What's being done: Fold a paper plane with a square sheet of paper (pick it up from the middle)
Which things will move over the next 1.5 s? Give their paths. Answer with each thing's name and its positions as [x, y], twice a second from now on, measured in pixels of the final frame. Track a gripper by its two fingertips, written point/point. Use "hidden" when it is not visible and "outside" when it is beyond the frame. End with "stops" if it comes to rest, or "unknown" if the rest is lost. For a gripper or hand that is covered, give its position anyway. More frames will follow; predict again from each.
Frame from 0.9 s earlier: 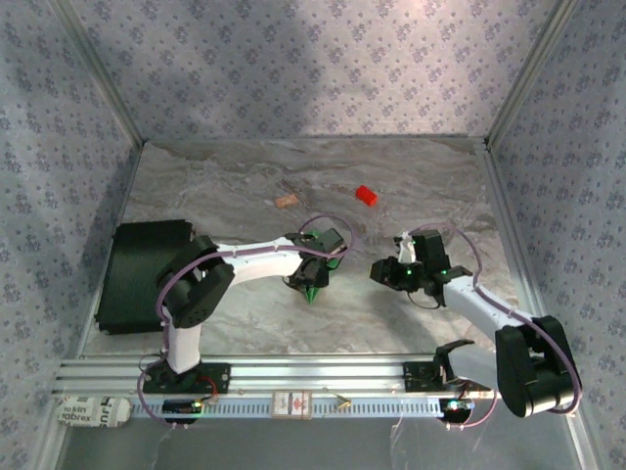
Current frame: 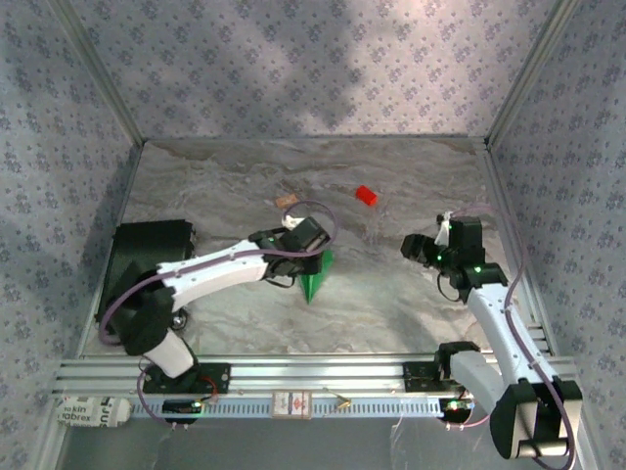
robot's left gripper: [296, 260]/[313, 260] [215, 231]/[250, 228] [186, 235]/[220, 235] [179, 222]/[212, 220]
robot's right gripper: [406, 244]/[426, 251] [420, 237]/[455, 242] [414, 229]/[447, 229] [417, 226]/[451, 228]

